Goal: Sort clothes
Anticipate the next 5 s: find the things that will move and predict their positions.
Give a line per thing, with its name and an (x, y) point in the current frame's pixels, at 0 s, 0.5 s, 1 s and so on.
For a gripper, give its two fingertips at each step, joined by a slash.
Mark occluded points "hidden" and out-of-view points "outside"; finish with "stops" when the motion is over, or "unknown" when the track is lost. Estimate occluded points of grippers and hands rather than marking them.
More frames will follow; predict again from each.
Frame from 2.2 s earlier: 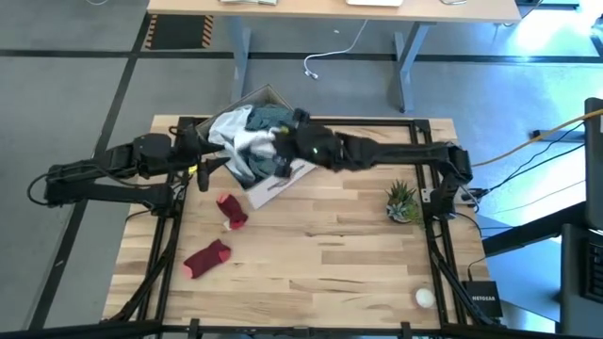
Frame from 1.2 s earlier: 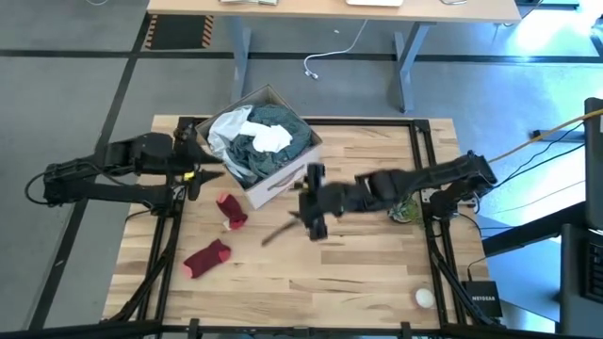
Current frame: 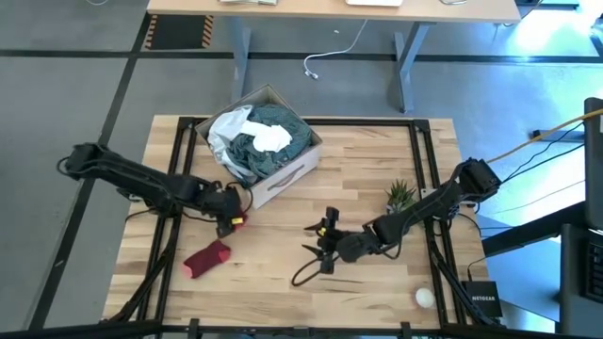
maroon and red sock: (232, 211) hidden (238, 213) (244, 173) (243, 160) stops
maroon and red sock: (206, 259) (206, 259) (206, 259) (206, 259) (206, 259) (206, 259) (206, 259) (206, 259) (206, 259) (223, 255) (250, 247)
robot's left gripper: (233, 209)/(235, 218) (236, 215)/(238, 222) (241, 218)/(241, 219) (238, 161)/(238, 162) (245, 153)/(245, 154) (242, 152)/(247, 160) (234, 153)/(239, 165) (219, 222)/(220, 233) (217, 237)/(220, 247) (228, 236)/(230, 245) (248, 247)/(248, 248)

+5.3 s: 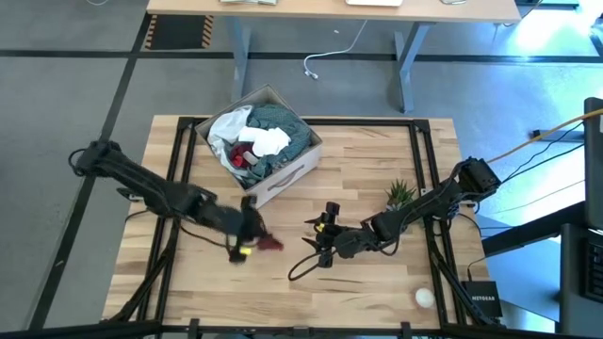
maroon and red sock: (267, 243) (251, 137) (241, 133) stops
robot's left gripper: (267, 236)/(267, 236) (244, 126)/(244, 126) (243, 133)/(243, 133) (239, 135)/(244, 142) (228, 123)/(234, 133) (235, 148)/(235, 160) (230, 163)/(229, 175) (233, 177)/(232, 181) (224, 189)/(224, 189) (230, 189)/(230, 189) (233, 187)/(233, 187)
robot's right gripper: (303, 239)/(305, 223) (303, 239)/(305, 223) (304, 239)/(306, 223) (304, 242)/(306, 226) (302, 246)/(303, 229) (315, 193)/(320, 176) (345, 186)/(346, 182) (356, 188)/(356, 188) (367, 179)/(367, 179) (369, 181)/(369, 180) (370, 174)/(370, 174)

